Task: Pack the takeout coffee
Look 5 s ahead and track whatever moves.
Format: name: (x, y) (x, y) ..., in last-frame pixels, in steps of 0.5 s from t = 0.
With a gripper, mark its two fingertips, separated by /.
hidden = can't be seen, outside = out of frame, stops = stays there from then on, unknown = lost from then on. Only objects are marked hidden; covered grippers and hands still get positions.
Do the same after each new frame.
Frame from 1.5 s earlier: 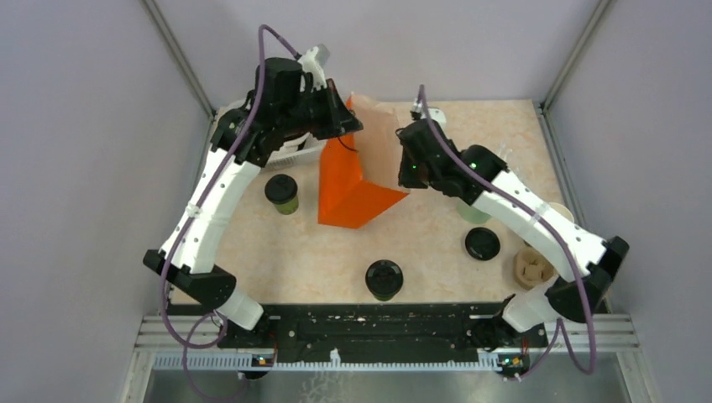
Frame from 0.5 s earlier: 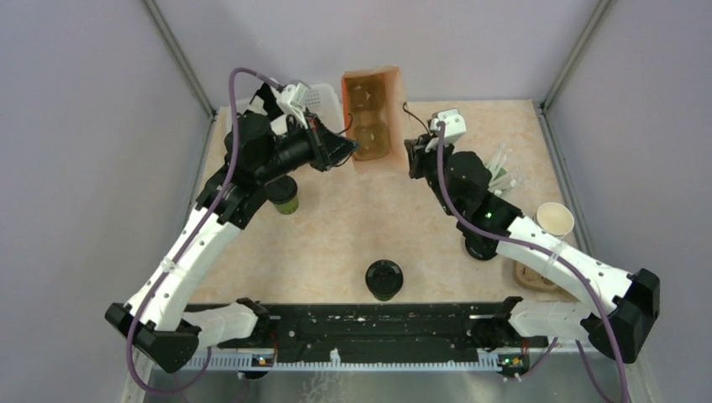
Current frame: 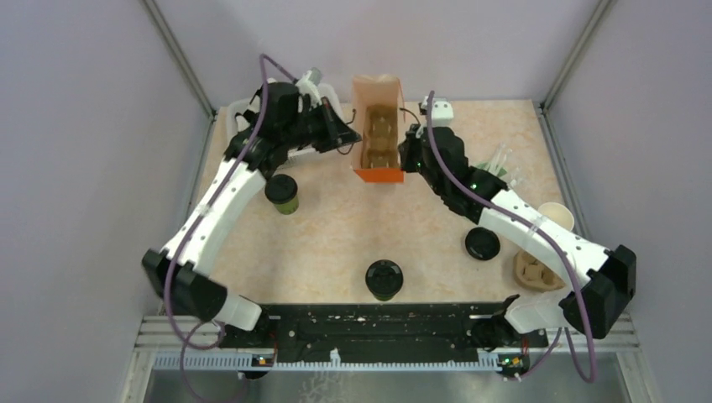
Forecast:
orange paper bag: (378, 129) (381, 142) (384, 154) (384, 159) (381, 178) (374, 193) (365, 186) (360, 180) stops
brown cardboard cup carrier: (380, 139) (380, 152) (380, 165) (378, 168) (375, 186) (370, 201) (365, 193) (363, 187) stops
robot's left gripper: (361, 137)/(361, 137) (389, 120)/(389, 120) (398, 152)/(398, 152) (364, 154)/(364, 154) (363, 158)/(363, 158) (353, 159)/(357, 159) (363, 139)/(364, 139) (339, 119)/(367, 124) (296, 160)/(330, 158) (291, 191)/(324, 182) (296, 197)/(328, 189)
robot's right gripper: (400, 145)/(400, 145) (404, 168)/(404, 168) (403, 183)/(403, 183) (408, 179)/(408, 179) (397, 184)/(429, 183) (396, 148)/(434, 141) (371, 166)/(382, 164) (379, 189)/(414, 182) (376, 276)/(407, 254) (367, 288)/(400, 269) (371, 287)/(402, 271)

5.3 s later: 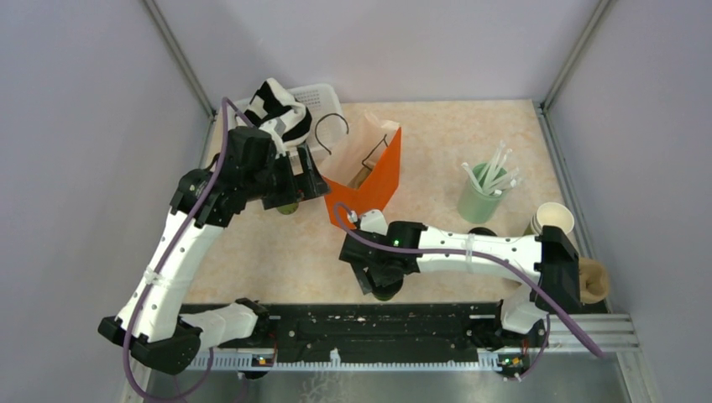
orange paper bag: (363, 176) (363, 176) (363, 176) (363, 176) (363, 176) (363, 176) (366, 178) (376, 183) (379, 192) stops
brown cardboard cup carrier: (363, 185) (363, 185) (363, 185) (363, 185) (363, 185) (363, 185) (366, 185) (375, 187) (375, 192) (375, 194) hidden
green coffee cup with black lid: (384, 279) (384, 279) (384, 279) (392, 266) (398, 256) hidden hidden hidden hidden hidden hidden
robot's left gripper: (297, 197)/(329, 189) (298, 197)/(330, 189) (300, 201)/(331, 191) (310, 209)/(337, 192) (328, 203)/(345, 178) (342, 198)/(351, 184) (346, 186)/(346, 186) (346, 195)/(346, 195) (340, 204)/(340, 204) stops
robot's right gripper: (371, 282)/(401, 268) (370, 282)/(400, 268) (370, 282)/(399, 269) (375, 272)/(402, 259) (399, 255)/(427, 243) (410, 241)/(439, 227) (421, 207)/(450, 186) (417, 194)/(442, 165) (392, 220)/(406, 188) (389, 226)/(394, 195) (377, 220)/(377, 191)

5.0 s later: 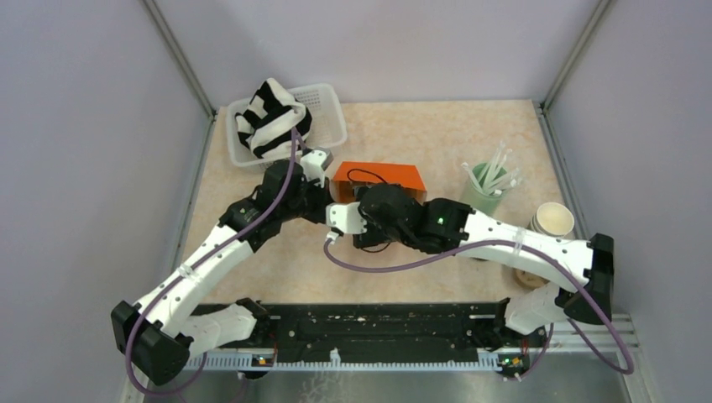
robot's right gripper: (377, 219)/(377, 190) (377, 212)/(378, 184) (393, 202)/(394, 175) (392, 199)/(392, 172) (388, 204)/(382, 178) (391, 198)/(386, 172) (394, 194)/(388, 168) (396, 199)/(389, 174) (397, 196)/(391, 170) (390, 192)/(384, 167) (388, 191)/(383, 166)

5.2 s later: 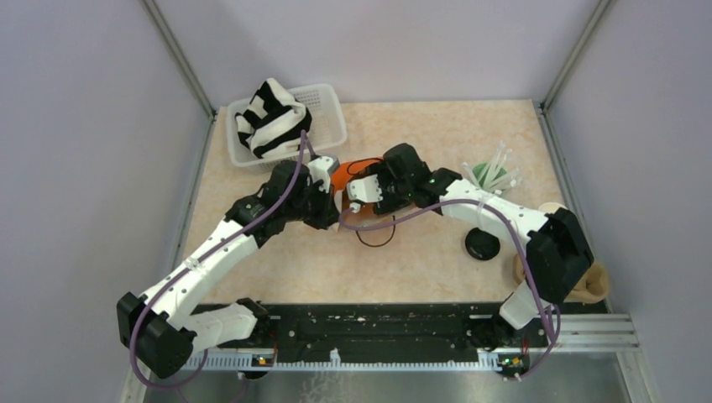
orange paper bag: (379, 190) (379, 189) (379, 194) (378, 199) (377, 208) (373, 213) (371, 206) (372, 205) (376, 208) stops
robot's left gripper: (341, 218)/(341, 218) (342, 217)/(342, 217) (342, 215)/(342, 215) (347, 212)/(347, 212) (349, 214)/(349, 214) (340, 217)/(340, 217) (335, 216)/(335, 216) (334, 214)/(334, 214) (334, 213)/(334, 212) (336, 209)/(337, 209) (333, 199)/(346, 198)
robot's right gripper: (389, 193)/(385, 167) (389, 192)/(385, 166) (383, 195)/(380, 169) (383, 200)/(383, 174) (390, 227)/(390, 201) (378, 232)/(378, 207) (370, 227)/(372, 201) (374, 224)/(376, 199) (380, 228)/(386, 194) (362, 208)/(383, 174) (412, 176)/(453, 166)

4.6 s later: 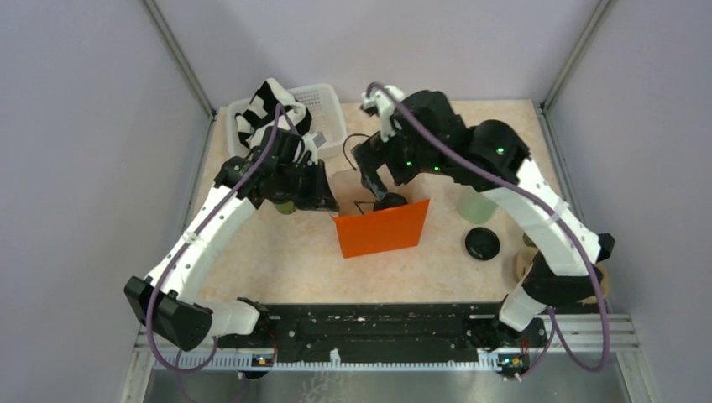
orange paper bag: (380, 212) (380, 209) (379, 208) (370, 205) (369, 202) (368, 198) (375, 205) (383, 211) stops
brown cardboard cup carrier: hidden hidden hidden hidden hidden (369, 206) hidden hidden hidden (385, 220) (385, 220)
green coffee cup with black lid: (389, 209) (389, 209) (389, 208) hidden hidden (363, 191) hidden hidden hidden (366, 213) (366, 213)
robot's left gripper: (337, 208)/(339, 208) (331, 197)/(348, 196) (342, 211)/(358, 208) (387, 221)/(408, 224) (314, 191)/(336, 195) (299, 220)/(319, 219) (348, 240)/(367, 242) (376, 251)/(395, 257) (324, 240)/(352, 248) (262, 192)/(296, 188) (259, 182)/(291, 180)
robot's right gripper: (364, 182)/(395, 156) (418, 186)/(458, 184) (397, 181)/(424, 198) (366, 141)/(391, 155) (399, 149)/(425, 162) (404, 173)/(432, 181) (381, 194)/(410, 194) (370, 176)/(397, 172) (405, 150)/(439, 142) (426, 136)/(465, 130) (433, 158)/(472, 155)

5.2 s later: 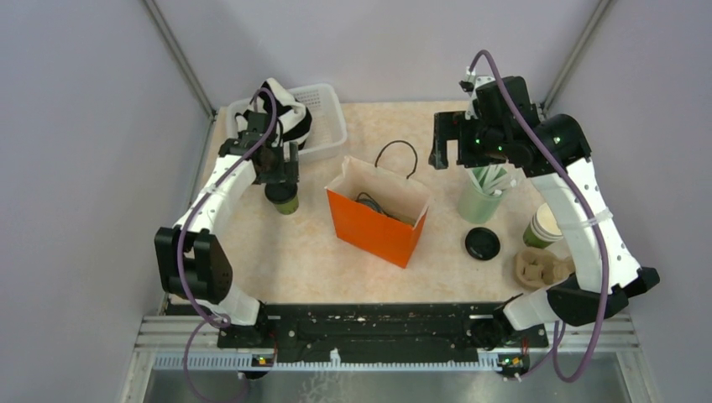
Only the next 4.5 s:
green coffee cup with black lid: (283, 194) (283, 194) (284, 194) (284, 194) (284, 195) (281, 195) (283, 200) (297, 226) (322, 262) (336, 270)
robot's left gripper: (261, 182)/(293, 181) (266, 185)/(293, 184) (267, 185)/(295, 184) (266, 185)/(296, 184) (264, 186)/(295, 184) (262, 186)/(293, 184) (266, 188)/(292, 187) (277, 214)/(304, 213) (303, 256)/(329, 259) (312, 255)/(342, 260)
robot's right gripper: (431, 160)/(469, 156) (429, 160)/(467, 155) (427, 160)/(465, 156) (427, 160)/(464, 155) (427, 162)/(464, 156) (427, 162)/(464, 156) (426, 162)/(463, 156) (430, 159)/(467, 151) (439, 151)/(475, 149) (434, 126)/(469, 125)

